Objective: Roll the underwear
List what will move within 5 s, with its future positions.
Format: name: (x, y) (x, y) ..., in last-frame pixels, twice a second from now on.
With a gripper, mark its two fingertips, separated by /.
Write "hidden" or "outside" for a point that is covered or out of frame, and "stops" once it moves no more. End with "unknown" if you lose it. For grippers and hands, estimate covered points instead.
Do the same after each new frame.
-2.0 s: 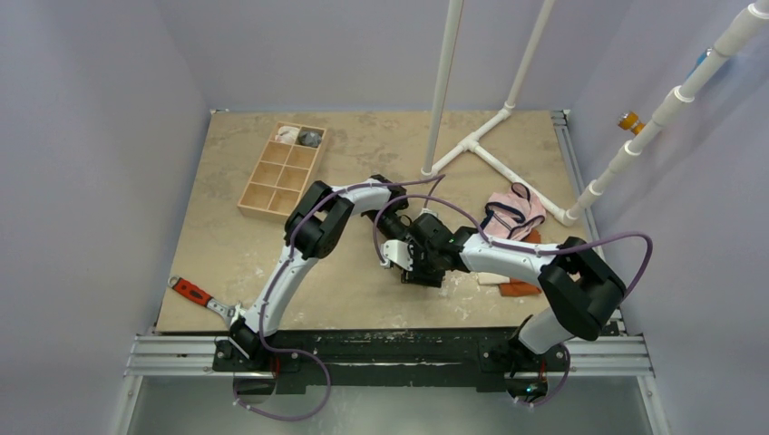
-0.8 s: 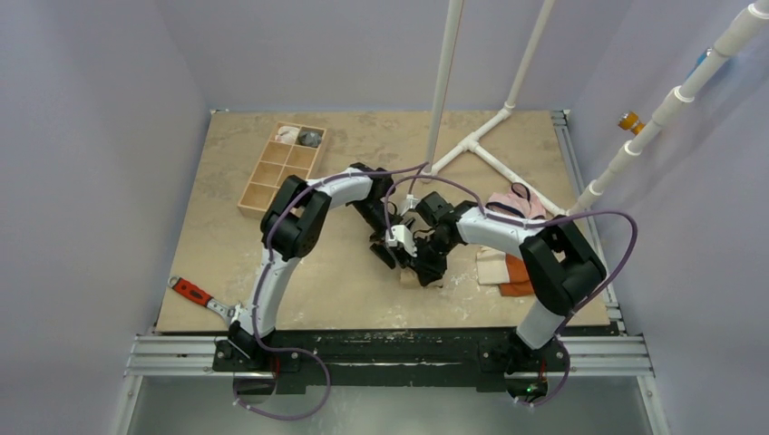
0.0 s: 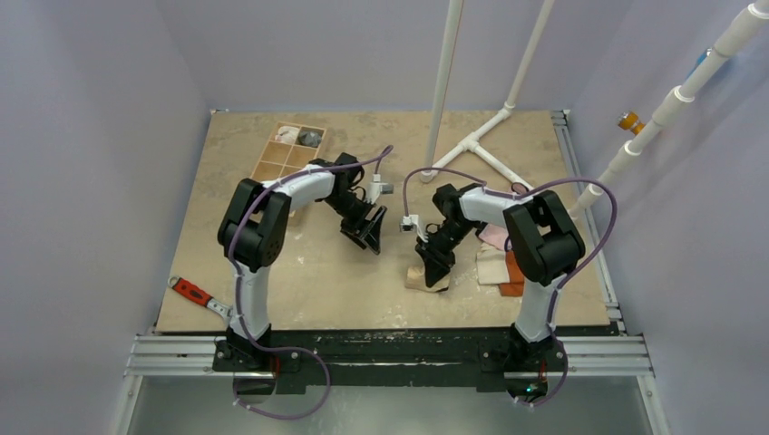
beige rolled underwear: (428, 280) (428, 273) (427, 261) (426, 260) (427, 261) (436, 253) (451, 244) (461, 242) (463, 240) (443, 231) hidden
wooden compartment tray: (284, 171) (288, 173) (286, 174) (286, 174) (300, 188) (318, 216) (352, 233) (381, 247) (400, 256) stops
gray rolled garment: (310, 138) hidden hidden hidden (340, 162) (359, 186) (396, 209) (425, 221) (442, 228) hidden (446, 234)
white rolled garment: (287, 135) (288, 135) hidden hidden hidden hidden hidden hidden hidden (421, 214) hidden
robot's left gripper: (368, 248)/(380, 253) (338, 213)/(353, 220) (292, 172)/(309, 179) (302, 185)/(311, 189) (315, 213)/(315, 213) (330, 247)/(330, 247) (363, 271)/(363, 271) (411, 291)/(417, 295) (412, 283)/(427, 295) (366, 233)/(378, 250) (323, 215)/(339, 226)
robot's right gripper: (427, 285)/(427, 283) (427, 279)/(427, 277) (424, 266)/(424, 264) (424, 265)/(424, 262) (424, 266)/(424, 263) (433, 260)/(433, 257) (452, 249)/(453, 247) (463, 245)/(465, 242) (465, 240)/(467, 237) (435, 230)/(437, 226) (414, 234)/(414, 230)

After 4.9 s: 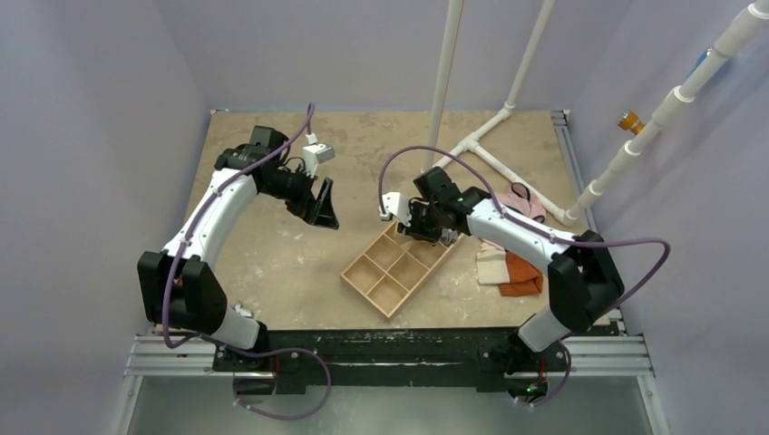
robot's left gripper: (324, 215)/(339, 226) (323, 216)/(338, 225) (320, 214)/(335, 222) (319, 214)/(334, 222) (319, 214)/(334, 222) (319, 216)/(334, 223) (319, 215)/(333, 223) (318, 215)/(333, 222) (317, 214)/(331, 221) (315, 213)/(330, 221) (293, 200)/(316, 211)
robot's right gripper: (416, 235)/(416, 231) (409, 226)/(409, 222) (403, 235)/(402, 231) (402, 236)/(401, 232) (403, 241)/(402, 237) (403, 243)/(400, 232) (408, 238)/(407, 225) (406, 223)/(406, 212) (411, 227)/(411, 221) (411, 231)/(411, 227) (416, 198)/(420, 186)

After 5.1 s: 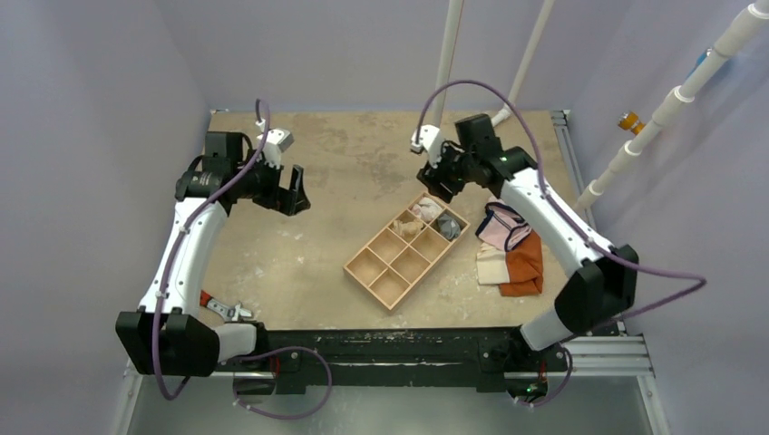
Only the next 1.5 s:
robot's left gripper: (282, 193)/(310, 205) (262, 194)/(295, 205) (246, 197)/(284, 209) (252, 211)/(288, 222)
robot's right gripper: (430, 190)/(439, 173) (473, 195)/(506, 173) (493, 202)/(532, 191) (503, 202)/(544, 193)

